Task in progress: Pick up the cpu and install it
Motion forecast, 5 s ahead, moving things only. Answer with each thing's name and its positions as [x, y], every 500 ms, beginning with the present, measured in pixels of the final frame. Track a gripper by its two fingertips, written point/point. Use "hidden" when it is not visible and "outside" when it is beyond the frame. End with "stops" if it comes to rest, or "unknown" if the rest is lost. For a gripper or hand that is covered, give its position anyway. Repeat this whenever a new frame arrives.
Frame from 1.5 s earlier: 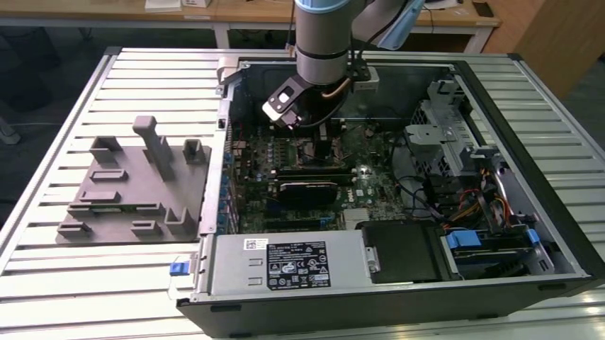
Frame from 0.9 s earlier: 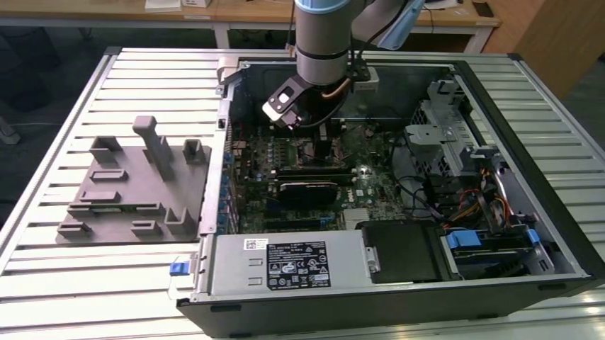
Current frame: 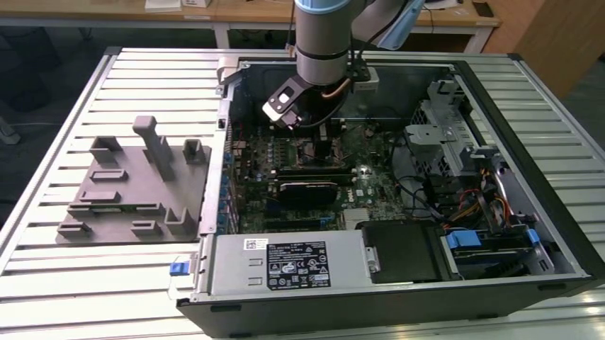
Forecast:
gripper: [319, 161]/[317, 145] [319, 161]/[317, 145] [319, 162]/[317, 143] [320, 161]/[317, 142] [320, 159]/[318, 140] [320, 158]/[318, 139] [320, 157]/[318, 141] [319, 153]/[318, 146] stops

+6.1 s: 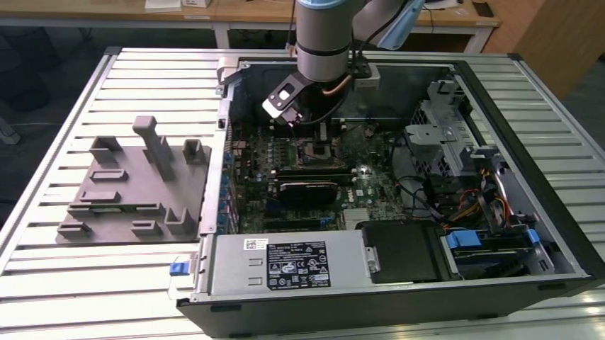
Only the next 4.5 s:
gripper: [318, 152]/[318, 152] [318, 152]/[318, 152] [318, 152]/[318, 152] [319, 151]/[319, 151] [319, 149]/[319, 148] [320, 144]/[320, 144] [321, 138]/[321, 138] [322, 132]/[322, 132] stops

